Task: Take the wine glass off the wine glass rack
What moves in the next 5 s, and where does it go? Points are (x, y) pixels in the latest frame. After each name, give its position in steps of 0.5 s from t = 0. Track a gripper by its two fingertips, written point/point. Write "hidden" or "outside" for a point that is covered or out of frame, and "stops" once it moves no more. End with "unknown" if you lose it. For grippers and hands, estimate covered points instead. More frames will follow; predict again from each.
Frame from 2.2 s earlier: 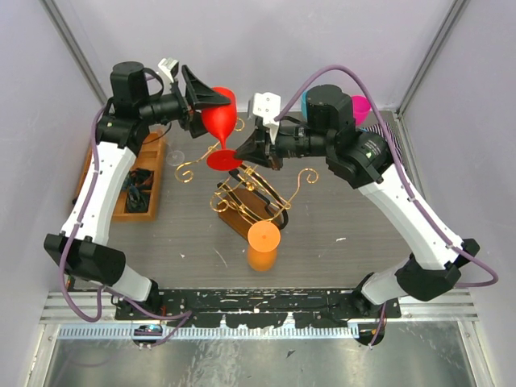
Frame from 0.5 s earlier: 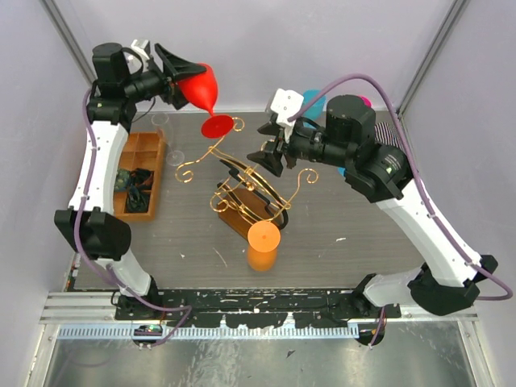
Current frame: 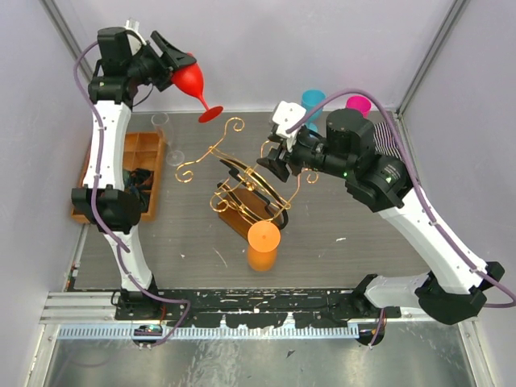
red wine glass: (192, 84) (212, 110) (205, 122) (207, 124) (209, 127) (208, 130) stops
robot's left gripper: (182, 75)/(194, 60) (197, 90)/(219, 87) (189, 103)/(209, 100) (193, 110)/(212, 108) (194, 109)/(215, 108) (191, 113)/(216, 113) (191, 121)/(215, 121) (192, 114)/(216, 115) (181, 108)/(203, 108) (186, 106)/(207, 106) (184, 91)/(205, 90)
robot's right gripper: (257, 159)/(268, 138) (259, 158)/(270, 139) (265, 157)/(276, 139) (264, 156)/(276, 140) (265, 153)/(277, 137) (266, 151)/(276, 137) (263, 152)/(274, 139) (262, 151)/(273, 137) (261, 152)/(272, 138) (261, 152)/(272, 138) (256, 147)/(267, 135)

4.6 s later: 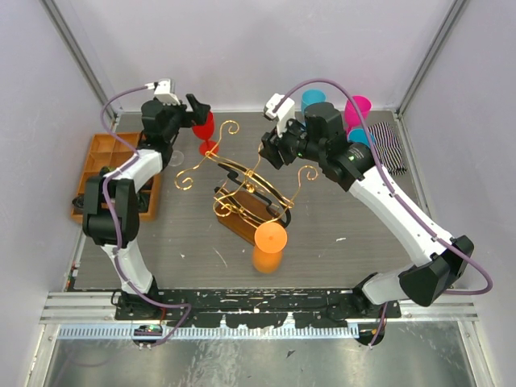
orange wine glass: (269, 249) (269, 249) (269, 249) (269, 249) (267, 250) (263, 251) (269, 250) (270, 246) (271, 238) (291, 230) (339, 224)
robot's left gripper: (186, 106)/(208, 105) (183, 89)/(204, 87) (168, 85)/(190, 78) (159, 101)/(183, 92) (163, 109)/(186, 99) (162, 109)/(185, 100) (163, 110)/(186, 101) (163, 111)/(186, 101) (163, 111)/(186, 103) stops
robot's right gripper: (260, 152)/(271, 138) (256, 149)/(267, 137) (278, 189)/(285, 187) (279, 220)/(287, 221) (281, 230)/(291, 233) (274, 231)/(284, 234) (273, 233)/(278, 234) (270, 231)/(270, 231) (268, 225)/(268, 225) (284, 218)/(284, 218) (335, 210)/(335, 210)

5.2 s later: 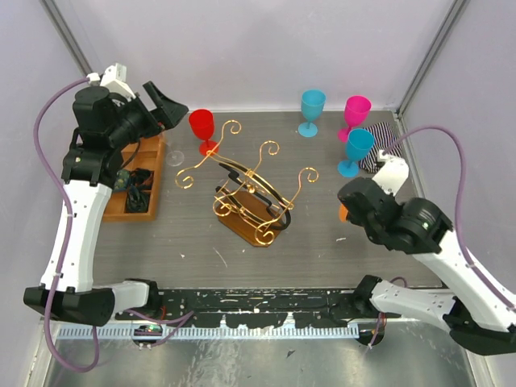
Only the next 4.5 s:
orange wine glass: (368, 219) (435, 219) (431, 221) (425, 217) (413, 210) (390, 201) (382, 205) stops
robot's left gripper: (163, 116)/(186, 107) (165, 121)/(187, 113) (168, 127)/(189, 119) stops
robot's right gripper: (356, 205)/(356, 205) (401, 196)/(401, 196) (396, 208)/(397, 208) (389, 212)/(389, 212) (377, 211)/(377, 211) (364, 215)/(368, 214) (351, 214)/(364, 209) (329, 214)/(347, 210) (310, 184)/(329, 186) (325, 120)/(341, 126)

